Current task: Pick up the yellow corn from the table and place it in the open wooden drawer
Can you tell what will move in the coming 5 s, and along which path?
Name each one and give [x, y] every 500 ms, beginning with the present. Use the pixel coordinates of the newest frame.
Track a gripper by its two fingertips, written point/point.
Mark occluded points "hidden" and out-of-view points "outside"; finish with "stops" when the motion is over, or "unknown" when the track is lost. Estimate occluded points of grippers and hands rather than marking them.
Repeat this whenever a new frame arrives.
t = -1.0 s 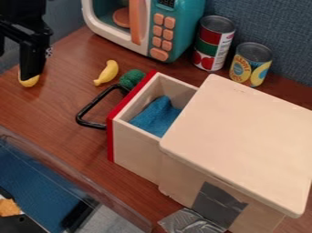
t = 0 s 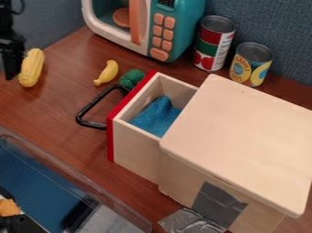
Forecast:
yellow toy corn: [31, 67] [31, 67] [31, 67] [31, 67] [34, 65] [16, 66] [16, 39] [62, 64] [106, 98] [130, 103] [134, 92]
black robot gripper: [10, 80]/[0, 63] [15, 59]/[0, 54] [18, 59]/[0, 58] [51, 61]/[19, 59] [52, 72]/[20, 66] [31, 74]/[5, 68] [33, 48]/[3, 41] [83, 74]/[49, 64] [126, 109]/[95, 100] [147, 116]/[119, 102] [151, 106]/[125, 91]

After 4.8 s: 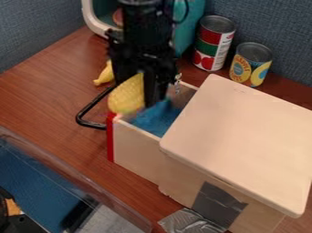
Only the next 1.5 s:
yellow toy corn: [132, 92] [136, 92] [141, 93] [144, 97]
black robot gripper: [150, 107]/[123, 91] [153, 106]/[128, 91] [157, 108]/[133, 93] [160, 111]/[136, 96]

